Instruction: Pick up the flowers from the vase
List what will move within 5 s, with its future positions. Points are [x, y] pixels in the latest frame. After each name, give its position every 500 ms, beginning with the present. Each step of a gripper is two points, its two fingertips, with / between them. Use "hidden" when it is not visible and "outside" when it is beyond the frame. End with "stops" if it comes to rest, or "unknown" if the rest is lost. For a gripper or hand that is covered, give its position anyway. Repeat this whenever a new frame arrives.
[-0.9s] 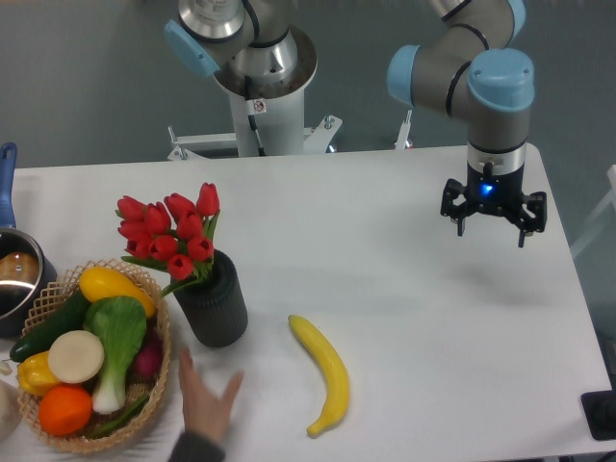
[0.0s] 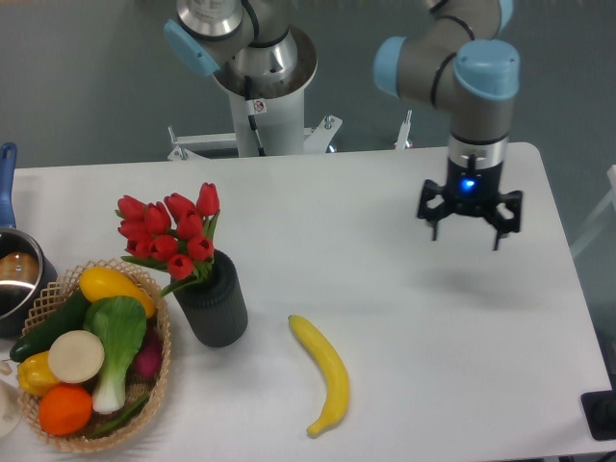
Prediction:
bunch of red tulips: [173, 241] [173, 241] [173, 241] [173, 241] [171, 242] [167, 236] [165, 226] [169, 216] [187, 194] [214, 178] [308, 216]
gripper: [498, 242]/[442, 234] [415, 276]/[360, 260] [301, 253]/[253, 226] [240, 262]/[201, 224] [211, 270]/[175, 226] [184, 252]/[183, 250] [184, 246]/[184, 246] [184, 238]/[184, 238] [201, 217]/[201, 217] [223, 200]/[223, 200] [345, 218]/[345, 218]

